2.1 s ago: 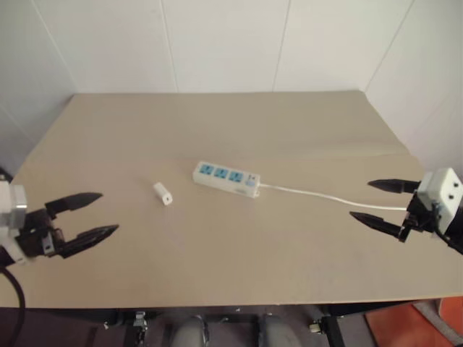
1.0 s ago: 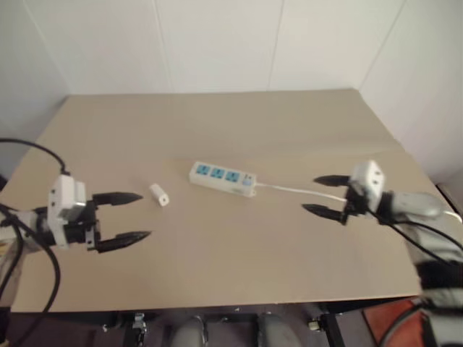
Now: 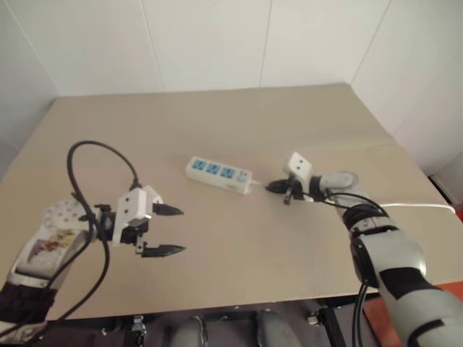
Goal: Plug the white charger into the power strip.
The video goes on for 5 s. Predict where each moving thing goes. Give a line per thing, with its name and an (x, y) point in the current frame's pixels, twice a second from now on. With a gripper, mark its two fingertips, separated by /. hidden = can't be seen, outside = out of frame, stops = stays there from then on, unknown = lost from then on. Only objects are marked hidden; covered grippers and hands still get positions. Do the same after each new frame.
white power strip: (218, 175) (224, 185) (232, 196) (238, 205) (238, 205) (237, 205) (225, 223) (208, 245) (193, 258) stops
left gripper: (184, 213)/(187, 248) (182, 212)/(184, 247) (181, 211)/(182, 245) (179, 210)/(181, 244) (178, 213)/(179, 247) (177, 213)/(179, 247) (178, 189)/(178, 224) (175, 169)/(168, 203) (172, 180)/(143, 204) (175, 191)/(136, 208) (176, 194)/(138, 209)
right gripper: (268, 184)/(265, 188) (272, 192)/(265, 202) (278, 200)/(266, 217) (279, 205)/(264, 228) (266, 200)/(252, 223) (260, 202)/(247, 224) (251, 212)/(243, 239) (236, 224)/(235, 256) (220, 232)/(222, 265) stops

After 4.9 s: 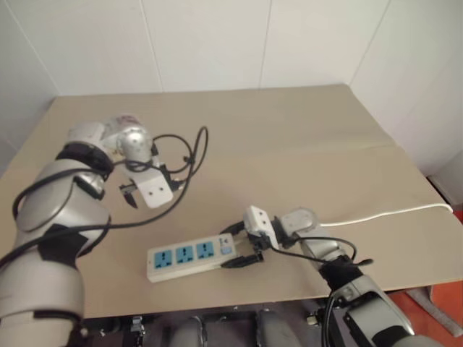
white charger: hidden hidden hidden hidden hidden (220, 166) (210, 189) (202, 229) (195, 237) (195, 239) (197, 242)
left gripper: (176, 193)/(137, 209) (176, 196)/(138, 210) (176, 198)/(140, 212) (164, 201)/(150, 208) (180, 196)/(169, 204) (215, 162)/(216, 174) (212, 172)/(219, 183) (208, 214)/(212, 225) (202, 223)/(205, 234) (202, 225)/(205, 237) (203, 228)/(207, 240)

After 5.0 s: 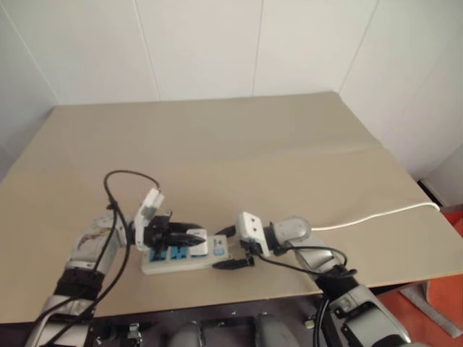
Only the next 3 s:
white charger: (198, 242) (197, 242) (197, 248) (198, 251) stops
left gripper: (203, 228)/(207, 241) (203, 228)/(205, 241) (204, 235)/(206, 250) (205, 239)/(207, 254) (204, 238)/(205, 255) (192, 237)/(190, 263) (163, 241)/(158, 276)

